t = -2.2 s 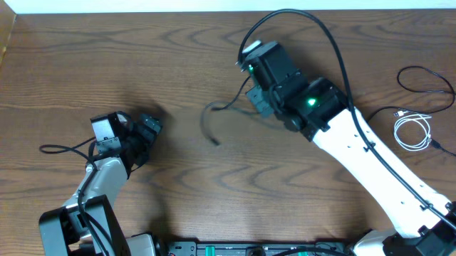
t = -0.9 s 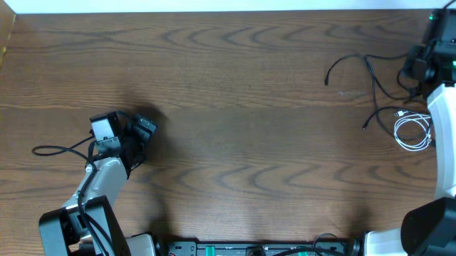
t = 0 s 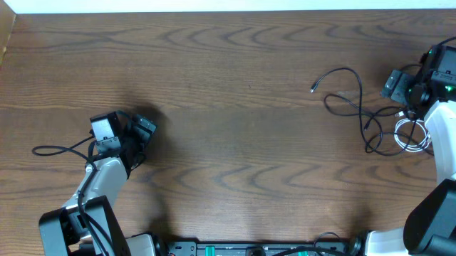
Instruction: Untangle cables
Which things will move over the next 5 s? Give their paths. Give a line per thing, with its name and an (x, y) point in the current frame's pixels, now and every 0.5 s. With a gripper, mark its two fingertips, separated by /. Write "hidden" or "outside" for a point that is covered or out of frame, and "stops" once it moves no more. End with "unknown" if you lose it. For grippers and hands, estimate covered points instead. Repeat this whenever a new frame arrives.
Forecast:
right gripper: (383, 90)/(403, 92) (371, 95)/(396, 103) (366, 95)/(396, 104) (367, 94)/(396, 104) (368, 94)/(397, 103) (375, 91)/(405, 98) (376, 89)/(419, 91) (385, 115)/(440, 117) (398, 137)/(455, 143) (396, 148)/(453, 153) (382, 147)/(439, 144)

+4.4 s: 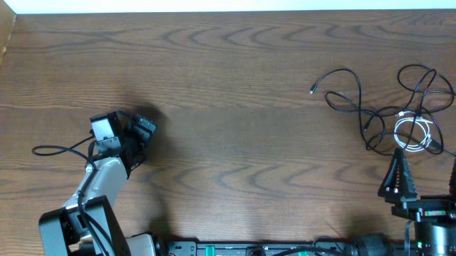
right gripper: (399, 148)/(455, 155) (385, 147)/(442, 146) (370, 146)/(428, 137) (343, 137)/(390, 134) (331, 144)/(373, 142) stops

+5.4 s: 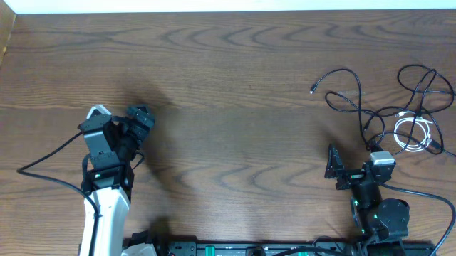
left gripper: (120, 110)/(141, 109) (127, 129)/(152, 131) (127, 125)/(160, 118) (125, 128)/(162, 119) (132, 142)/(166, 137) (130, 148)/(165, 142) (126, 147)/(163, 141) stops

